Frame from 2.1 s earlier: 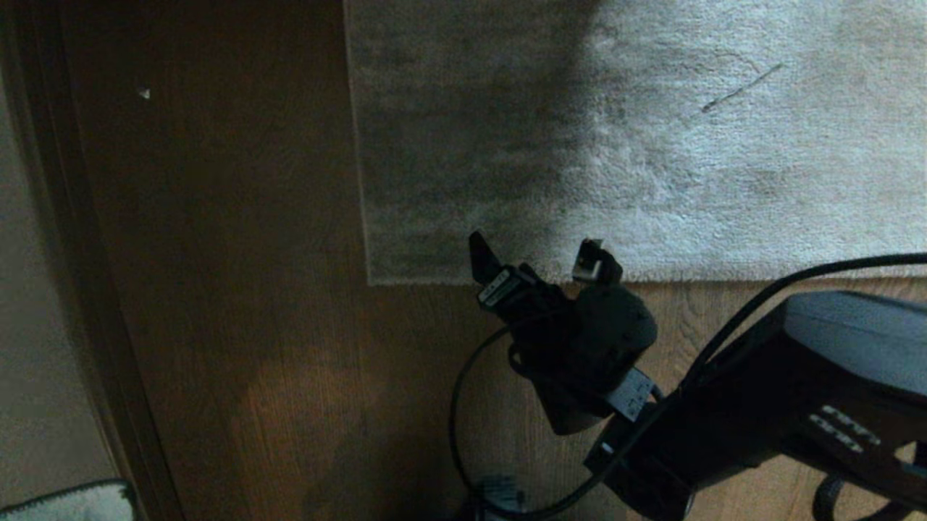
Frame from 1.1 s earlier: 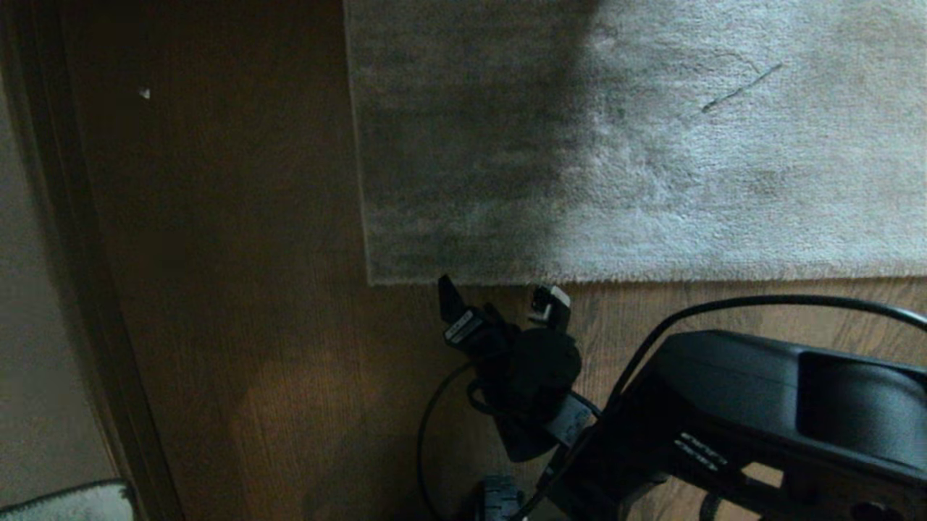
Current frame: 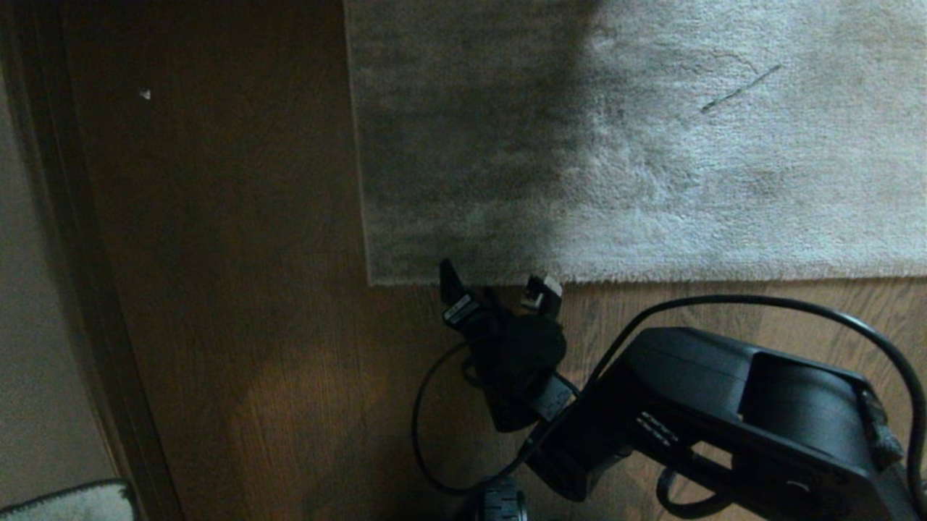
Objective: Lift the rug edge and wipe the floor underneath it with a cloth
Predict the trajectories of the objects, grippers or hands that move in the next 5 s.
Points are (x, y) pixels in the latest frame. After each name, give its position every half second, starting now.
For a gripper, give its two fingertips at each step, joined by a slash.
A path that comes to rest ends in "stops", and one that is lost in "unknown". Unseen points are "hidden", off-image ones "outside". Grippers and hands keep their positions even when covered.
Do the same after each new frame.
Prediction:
robot's right gripper: (451, 258)/(492, 287) (457, 247)/(498, 277) (468, 236)/(510, 268) (485, 216)/(527, 254) (490, 213)/(525, 256) (495, 211)/(511, 263) (491, 211)/(504, 262) (492, 212)/(505, 264) (495, 210)/(507, 262) (498, 225)/(504, 251) (507, 238)/(508, 242)

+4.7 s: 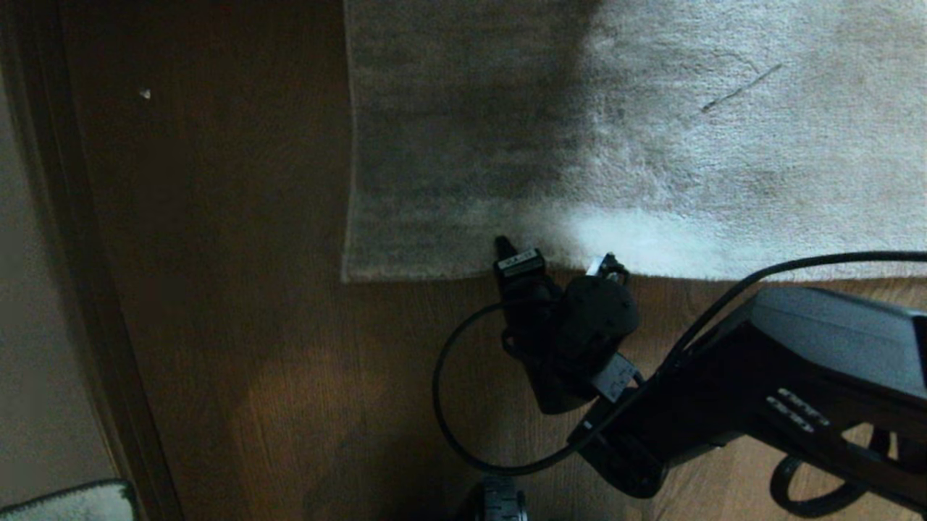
gray rug: (636, 139) (636, 139) (647, 133) (685, 118) (705, 111) (709, 110) (701, 111) (704, 109) (708, 109) stops
light green cloth: (65, 511) (65, 511) (65, 511) (65, 511) (65, 511) (65, 511) (64, 510) (55, 506) (58, 477) (186, 445) (368, 369)
robot's left gripper: outside outside outside outside outside outside outside outside (29, 494)/(43, 498) (189, 428)/(197, 436) (363, 360)/(371, 366)
robot's right gripper: (501, 238)/(502, 242) (521, 233)/(521, 237) (569, 193)/(568, 198) (633, 148)/(631, 155) (665, 117)/(661, 125) (669, 109)/(665, 117) (655, 112)/(651, 119) (655, 100)/(651, 108) (661, 81)/(656, 90) (674, 80)/(669, 88) (683, 80)/(679, 88)

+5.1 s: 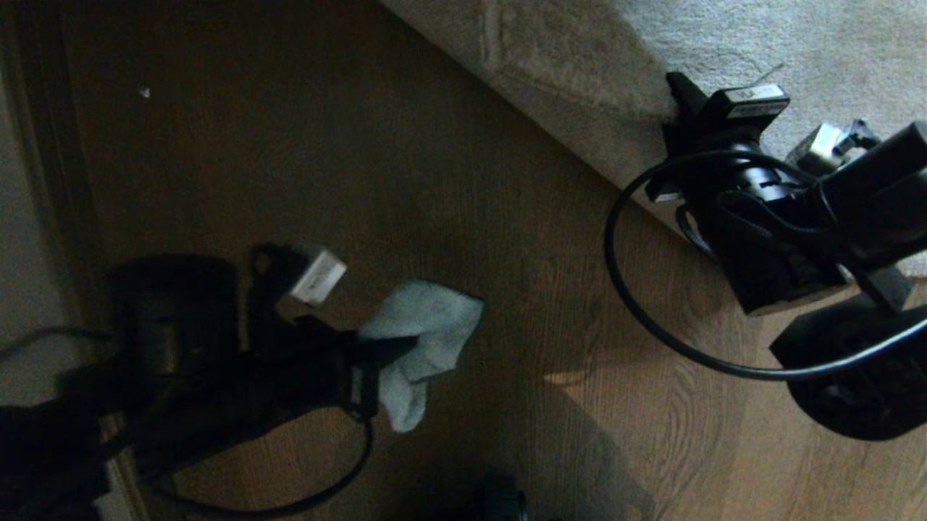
light green cloth: (417, 343) (518, 297) (524, 254) (479, 213) (417, 186) (412, 254) (502, 347) (553, 298) (491, 230) (424, 170) (353, 141)
robot's left gripper: (412, 335)/(420, 340) (512, 293)/(522, 295) (522, 253)/(531, 254) (458, 206)/(466, 207) (408, 179)/(416, 180) (403, 250)/(412, 253) (490, 366)/(499, 372) (560, 285)/(570, 288) (501, 226)/(510, 228) (405, 160)/(413, 160) (343, 132)/(352, 132)
robot's right gripper: (683, 81)/(679, 89) (681, 86)/(677, 94) (679, 90)/(675, 98) (679, 91)/(675, 98) (677, 94)/(673, 102) (683, 93)/(678, 101) (683, 98)/(679, 105) (694, 102)/(690, 109) stops

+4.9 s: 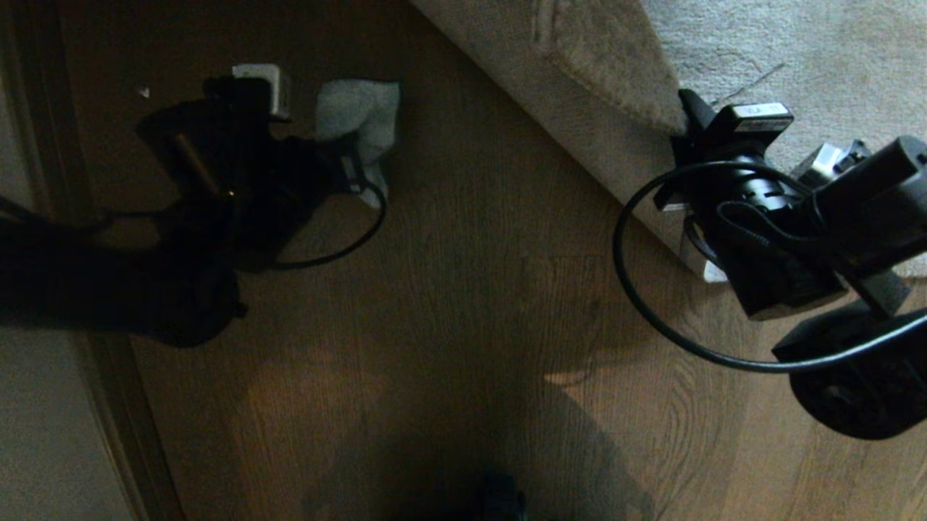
light green cloth: (356, 132) (350, 223) (442, 345) (548, 298) (507, 235) (408, 175) (304, 143) (308, 280) (433, 295) (566, 301) (477, 249)
robot's left gripper: (349, 131)/(358, 131) (332, 223)/(342, 225) (424, 362)/(433, 368) (556, 286)/(566, 290) (500, 239)/(508, 240) (391, 175)/(399, 174) (297, 148)/(307, 147) (295, 274)/(305, 275) (434, 373)/(443, 379) (564, 299)/(573, 302) (482, 243)/(490, 244)
robot's right gripper: (695, 104)/(691, 111) (694, 107)/(690, 115) (698, 102)/(694, 110) (698, 115)/(693, 122) (698, 115)/(694, 122) (698, 115)/(693, 122) (697, 115)/(692, 122) (696, 116)/(692, 123) (694, 123)/(690, 130) (702, 125)/(698, 132) (703, 127)/(700, 134)

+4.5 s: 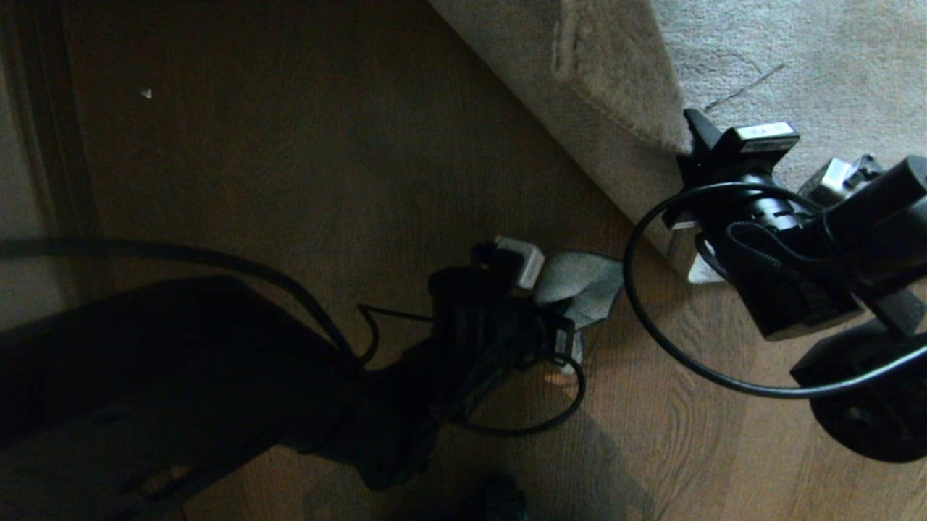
light green cloth: (575, 301) (470, 246) (365, 190) (280, 190) (308, 393) (428, 411) (523, 283) (485, 219) (425, 165) (353, 139) (287, 149)
robot's left gripper: (562, 295)/(572, 298) (475, 239)/(482, 240) (339, 162)/(347, 161) (268, 177)/(277, 176) (301, 387)/(310, 391) (398, 444)/(407, 451) (525, 280)/(534, 281) (457, 214)/(464, 213) (400, 171)/(407, 170) (336, 141)/(344, 139) (283, 150)/(292, 148)
robot's right gripper: (703, 125)/(699, 132) (703, 127)/(699, 134) (700, 136)/(696, 143) (694, 140)/(690, 147) (695, 148)/(691, 155) stops

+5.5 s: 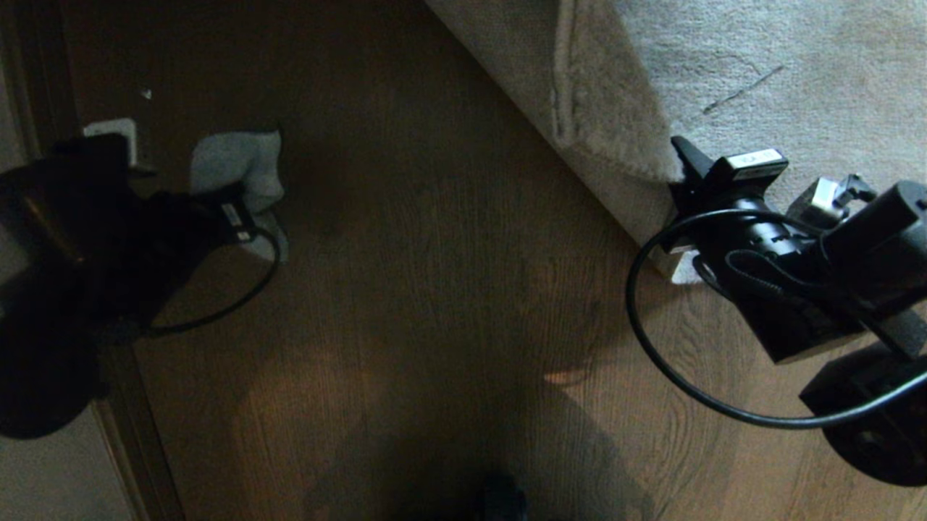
light green cloth: (240, 184) (160, 250) (109, 380) (83, 488) (127, 512) (127, 512) (107, 510) (85, 508) (74, 508) (64, 509) (55, 509)
robot's left gripper: (236, 187)/(246, 186) (158, 249)/(170, 247) (105, 372)/(119, 371) (68, 499)/(82, 499) outside outside outside outside outside outside outside
robot's right gripper: (689, 150)/(686, 157) (688, 148)/(685, 154) (688, 150)/(685, 156) (686, 155)/(683, 162) (683, 161)/(680, 167) (675, 163)/(672, 170) (667, 163)/(665, 169) (668, 159)/(665, 165) (669, 152)/(666, 159) (671, 147)/(668, 154) (664, 142)/(661, 149)

